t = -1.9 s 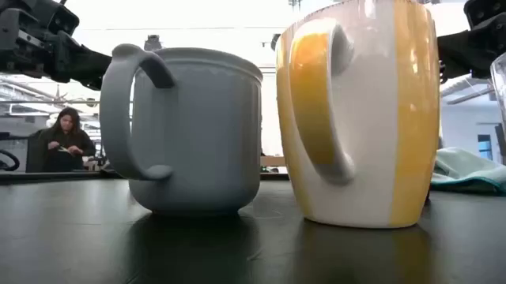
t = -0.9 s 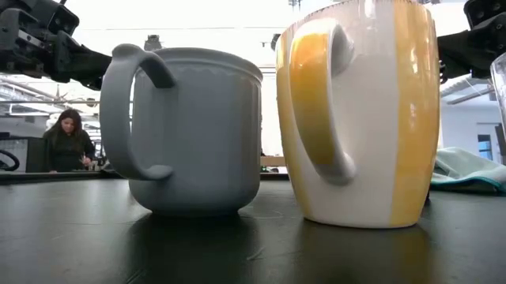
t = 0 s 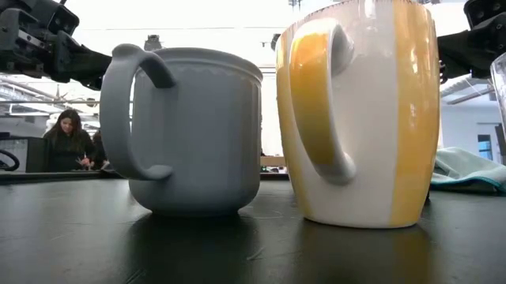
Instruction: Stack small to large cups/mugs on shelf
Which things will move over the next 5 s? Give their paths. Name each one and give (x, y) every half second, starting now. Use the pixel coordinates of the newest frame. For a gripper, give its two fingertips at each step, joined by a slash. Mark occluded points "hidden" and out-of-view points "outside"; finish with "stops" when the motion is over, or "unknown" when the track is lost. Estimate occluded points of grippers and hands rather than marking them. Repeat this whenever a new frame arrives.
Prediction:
left gripper: (126, 65)/(115, 92) (126, 65)/(115, 92) (126, 65)/(115, 92) (126, 65)/(115, 92) (126, 63)/(114, 91) (125, 57)/(108, 90) (123, 50)/(103, 88) (120, 38)/(102, 81) (118, 32)/(102, 77) stops
right gripper: (405, 49)/(419, 85) (405, 49)/(419, 85) (405, 49)/(419, 85) (405, 49)/(419, 85) (405, 47)/(419, 84) (404, 38)/(418, 78) (401, 28)/(414, 68) (387, 11)/(402, 43) (379, 0)/(395, 28) outside (299, 3)/(332, 20)

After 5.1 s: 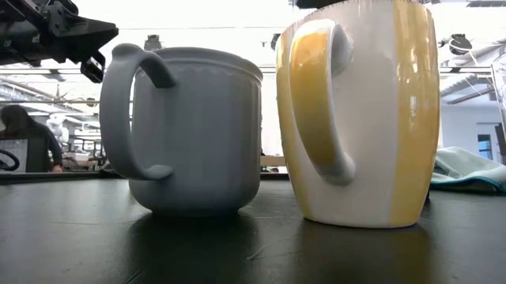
yellow and white striped mug: (357, 112) (357, 112) (357, 112) (357, 112) (357, 112) (360, 112) (363, 113) (355, 103) (324, 53) (286, 40) (265, 55)
gray mug: (185, 129) (185, 129) (185, 129) (185, 129) (185, 129) (185, 129) (185, 129) (185, 129) (181, 129) (165, 129) (165, 129)
right gripper: (299, 3)/(332, 20) (310, 14)/(336, 33) (329, 15)/(347, 35) (344, 20)/(356, 38) (342, 32)/(356, 46) (344, 51)/(360, 57) (349, 57)/(360, 59) (344, 50)/(355, 52) (330, 0)/(342, 0) outside (276, 34)/(284, 39)

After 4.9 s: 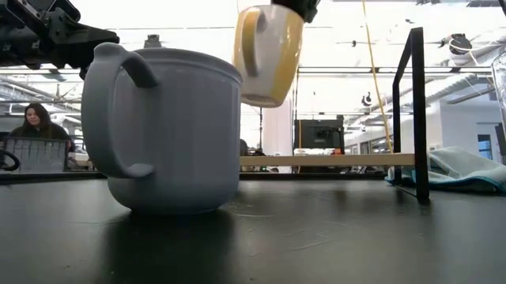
yellow and white striped mug: (268, 55) (251, 56) (229, 57) hidden hidden (218, 120) (217, 122) hidden hidden hidden hidden
right gripper: (278, 33)/(287, 38) (262, 39)/(271, 44) (239, 49)/(248, 54) (229, 75)/(237, 81) (222, 93)/(231, 98) (223, 95)/(231, 101) (223, 99)/(232, 104) (219, 101)/(234, 107) (214, 101)/(235, 108) outside outside

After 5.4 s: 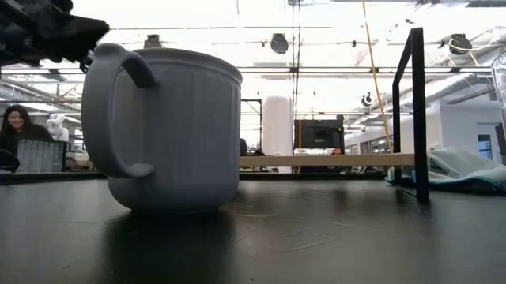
left gripper: (109, 27)/(98, 73) (104, 19)/(97, 68) (100, 10)/(96, 63) (112, 9)/(121, 48) (124, 7)/(145, 33) (142, 8)/(166, 30) (181, 42)/(203, 39) (196, 54)/(216, 44) (198, 60)/(220, 52) (198, 67)/(224, 61) (198, 74)/(228, 69)
right gripper: outside outside (391, 0)/(410, 21) (399, 5)/(414, 27) (407, 10)/(418, 34) (409, 11)/(419, 35) (409, 11)/(419, 35) (409, 12)/(419, 36) (408, 14)/(419, 39) (408, 17)/(420, 41) (407, 19)/(420, 44)

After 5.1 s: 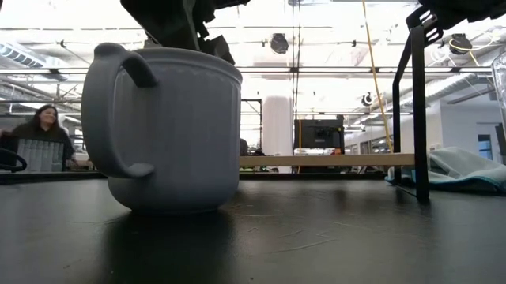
gray mug: (165, 129) (165, 129) (165, 129) (161, 122) (141, 88) (139, 43) (139, 16) (172, 9) (232, 21) (264, 57) (276, 70)
left gripper: (198, 75)/(229, 71) (191, 77)/(225, 73) (187, 95)/(216, 86) (192, 87)/(208, 82) (183, 51)/(198, 49) outside outside outside (223, 25)/(232, 19) (243, 47)/(252, 42) (259, 60)/(269, 55)

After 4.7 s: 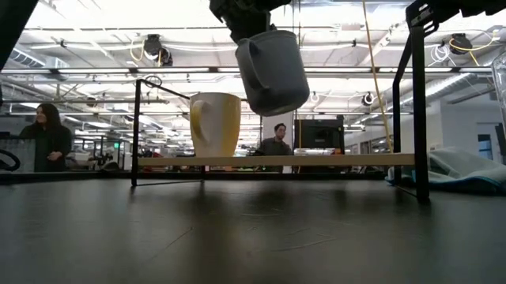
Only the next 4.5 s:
gray mug: (273, 73) (278, 69) (274, 118) (274, 118) (279, 119) stops
left gripper: (256, 62)/(266, 57) (261, 58)/(270, 54) (266, 103)/(274, 100) (266, 105)/(275, 102) (269, 105)/(281, 101) (282, 88)/(288, 76) (301, 58)/(294, 33) outside outside (123, 0)/(108, 21)
right gripper: (407, 10)/(417, 35) (413, 10)/(422, 36) (413, 14)/(423, 41) (413, 15)/(424, 42) (413, 16)/(424, 43) (413, 16)/(424, 43) (413, 16)/(424, 43) (413, 18)/(424, 47) (417, 11)/(425, 39) (417, 4)/(423, 32)

